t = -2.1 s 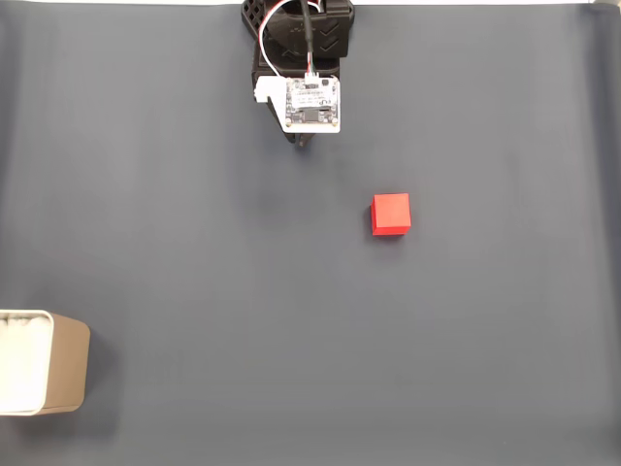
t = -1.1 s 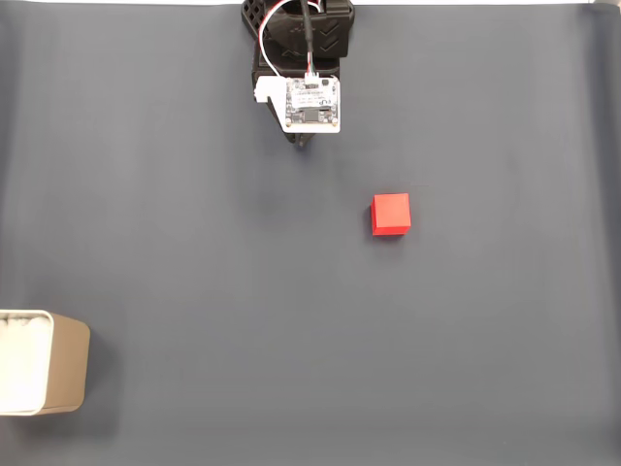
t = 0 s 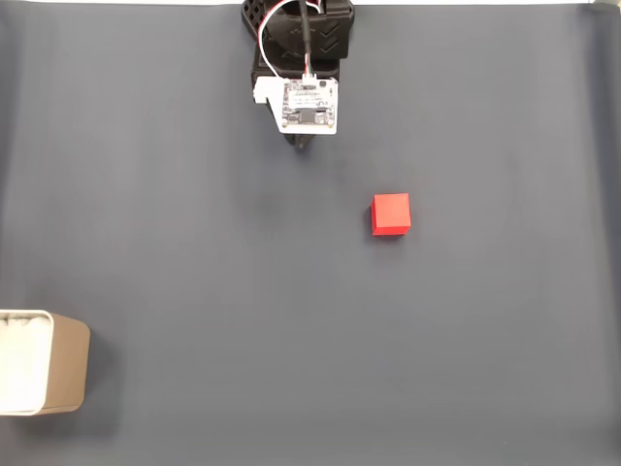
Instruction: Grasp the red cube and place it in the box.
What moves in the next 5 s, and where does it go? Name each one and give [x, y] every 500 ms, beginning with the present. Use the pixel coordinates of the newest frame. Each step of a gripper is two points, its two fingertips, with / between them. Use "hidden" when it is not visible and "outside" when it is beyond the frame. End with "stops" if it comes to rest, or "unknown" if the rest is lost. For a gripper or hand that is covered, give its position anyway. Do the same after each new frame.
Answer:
black robot gripper: [292, 144]/[301, 149] [294, 167]/[305, 170] [313, 177]/[325, 179] [351, 166]/[378, 168] [364, 166]/[417, 161] [365, 169]/[440, 155] [371, 188]/[454, 173] [371, 201]/[454, 184] [366, 209]/[447, 193] [364, 218]/[443, 205] [371, 219]/[447, 204]

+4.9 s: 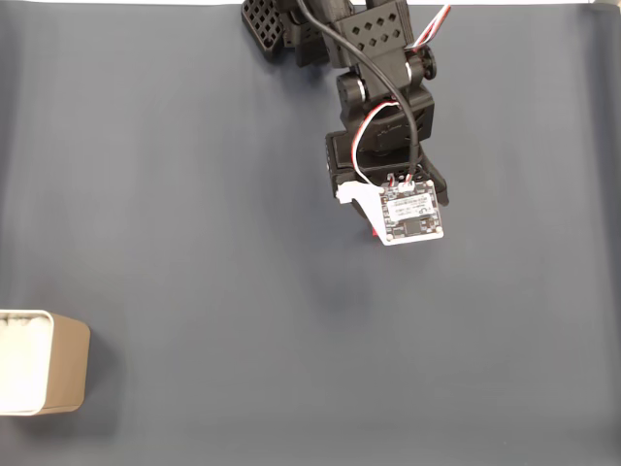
red cube: [391, 214] [395, 214] [395, 214] [395, 214] [395, 217] [387, 217] [340, 223] [265, 254] [191, 284] [120, 312] [65, 332]
black robot gripper: [370, 219]/[445, 205] [376, 217]/[452, 202] [376, 217]/[452, 202] [376, 217]/[431, 211] [376, 218]/[412, 215] [369, 218]/[405, 215] [322, 223]/[360, 224] [248, 248]/[291, 259] [174, 273]/[222, 294] [103, 297]/[155, 327] [48, 317]/[98, 351]

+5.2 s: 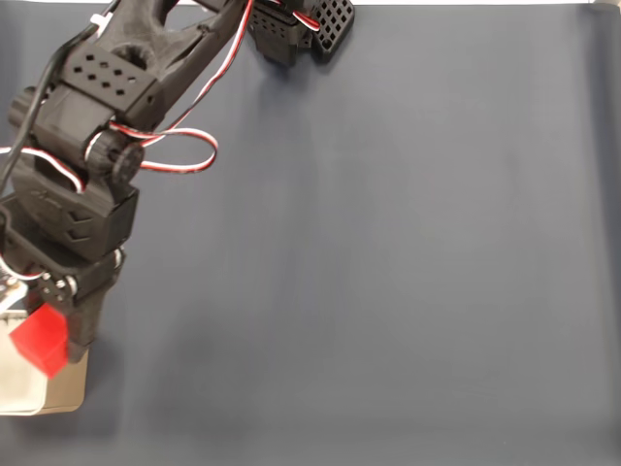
red cube: [43, 340] [4, 350] hidden hidden hidden hidden [12, 379] [24, 380] stops
black robot gripper: [26, 325]/[75, 360] [0, 335]/[33, 373] [0, 329]/[7, 369] [0, 324]/[0, 364] [0, 325]/[0, 365] [0, 328]/[13, 377] [0, 329]/[39, 398] [0, 329]/[39, 399] [0, 329]/[26, 391] [90, 318]/[107, 348] [173, 286]/[185, 296]

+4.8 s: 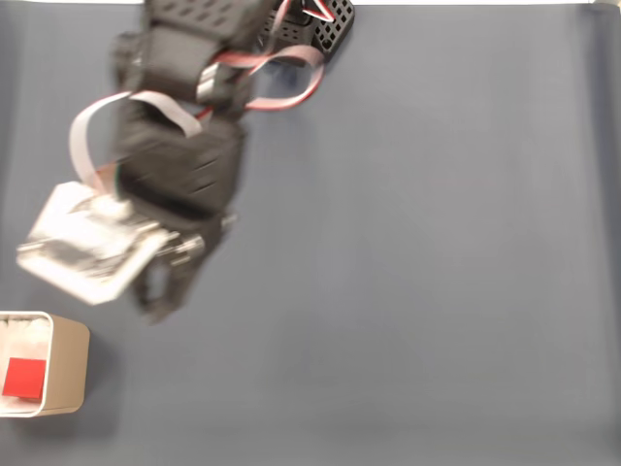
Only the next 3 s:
black robot gripper: [144, 311]/[155, 322] [217, 250]/[228, 256] [290, 188]/[302, 190] [294, 170]/[304, 173] [293, 145]/[302, 149] stops

